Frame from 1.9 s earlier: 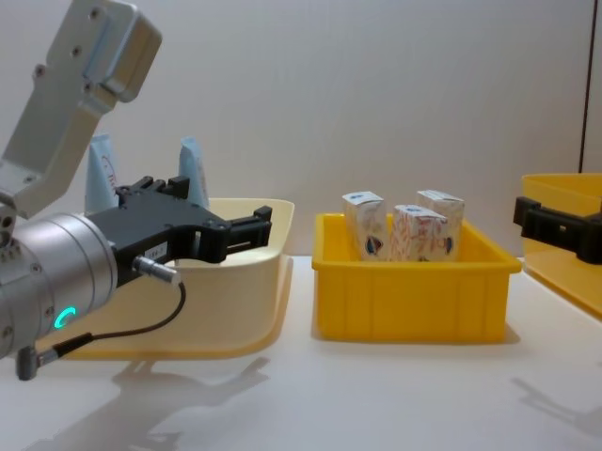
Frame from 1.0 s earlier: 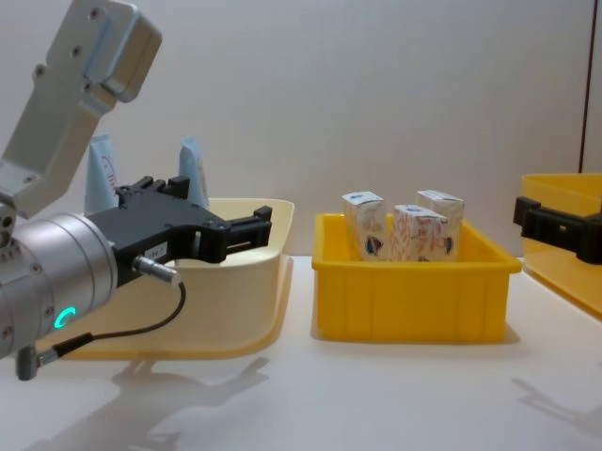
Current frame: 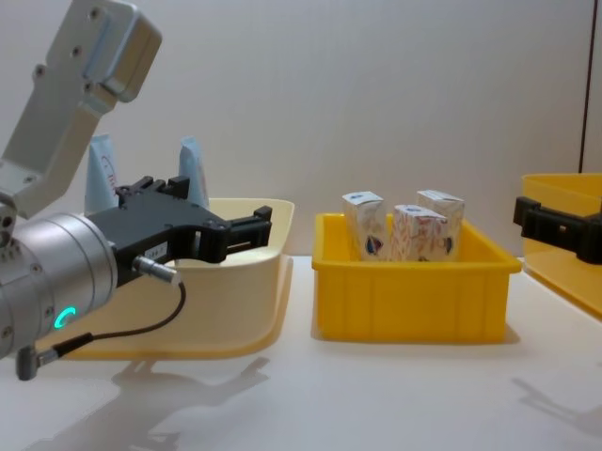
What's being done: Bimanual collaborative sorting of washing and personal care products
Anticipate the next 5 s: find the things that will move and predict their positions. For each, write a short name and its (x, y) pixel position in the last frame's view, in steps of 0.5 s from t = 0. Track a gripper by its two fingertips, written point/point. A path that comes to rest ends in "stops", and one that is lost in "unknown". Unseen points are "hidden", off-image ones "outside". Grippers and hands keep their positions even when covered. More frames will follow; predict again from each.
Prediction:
blue and white facial cleanser tube: (196, 223) (196, 223) (196, 223) (196, 223) (196, 223) (196, 223) (198, 222) (206, 196) (260, 156) (313, 115) (359, 92)
left gripper: (264, 219)/(181, 187) (262, 219)/(179, 187) (248, 215)/(167, 191) (244, 211)/(164, 195) (242, 212)/(165, 197) (232, 213)/(174, 202) (218, 212)/(187, 206) (224, 187)/(195, 181) (276, 135)/(249, 133) (329, 84)/(303, 85) (374, 54)/(348, 58)

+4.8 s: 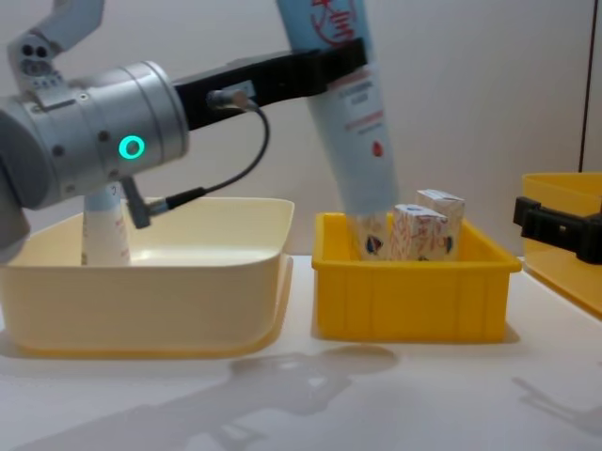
blue and white facial cleanser tube: (345, 90) (379, 96) (413, 101) (417, 102) (418, 102) (419, 102) (417, 103) (423, 102) (446, 99) (483, 91) (577, 61)
left gripper: (360, 53)/(335, 56) (395, 55)/(368, 60) (429, 58)/(401, 63) (433, 59)/(405, 64) (435, 59)/(406, 64) (435, 59)/(407, 64) (435, 59)/(407, 64) (441, 58)/(403, 65) (454, 55)/(394, 66) (465, 52)/(386, 68) (465, 52)/(386, 68)
right gripper: (521, 210)/(600, 197) (517, 207)/(598, 195) (513, 204)/(594, 194) (503, 197)/(572, 185) (474, 187)/(535, 168) (430, 181)/(489, 157) (386, 182)/(434, 161) (384, 180)/(410, 167) (409, 175)/(436, 163) (448, 165)/(476, 155) (538, 137)/(569, 130)

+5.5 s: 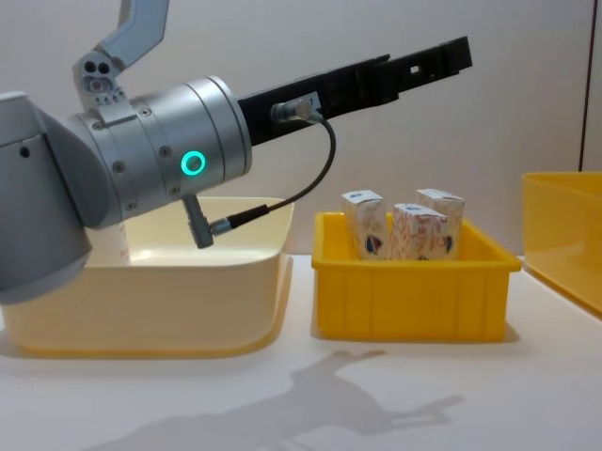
left gripper: (465, 52)/(386, 68) (465, 52)/(386, 68) (465, 52)/(386, 68) (465, 52)/(386, 68) (465, 52)/(386, 68) (464, 54)/(385, 69) (431, 98)/(350, 104) (368, 161)/(287, 151) (309, 199)/(227, 176) (266, 219)/(182, 187) (265, 219)/(181, 187)
right gripper: outside outside outside outside outside outside outside outside outside (531, 200)/(600, 190) (518, 201)/(597, 192)

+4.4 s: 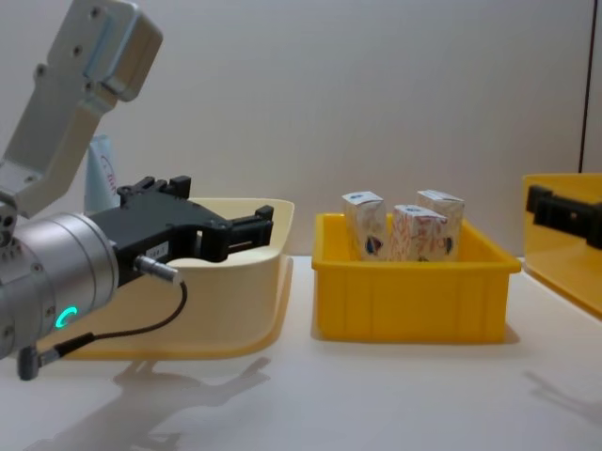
red-patterned white soap box: (418, 261) (418, 261) (418, 261) (418, 261) (418, 261) (418, 261) (417, 261) (416, 257) (419, 209) (451, 122) (539, 36)
right gripper: (533, 199)/(600, 190) (521, 201)/(598, 192) (509, 203)/(593, 193) (471, 193)/(554, 183) (430, 203)/(508, 195) (403, 219)/(475, 211) (403, 221)/(449, 216) (404, 217)/(437, 212) (410, 169)/(443, 165) (448, 81)/(482, 79) (538, 10)/(560, 8)

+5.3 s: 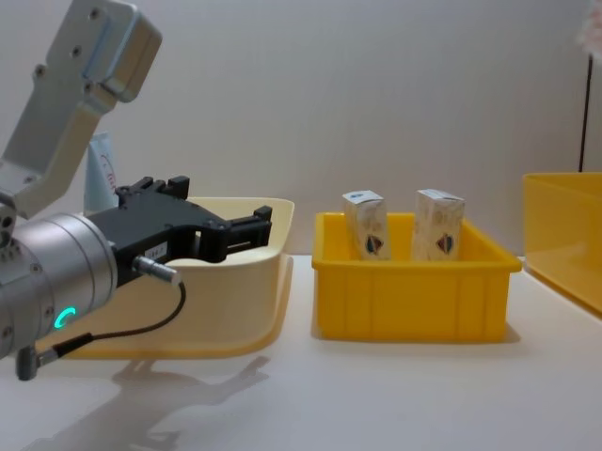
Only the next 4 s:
right gripper: (600, 0)/(600, 0) outside outside outside outside outside outside outside (539, 194)/(600, 185)

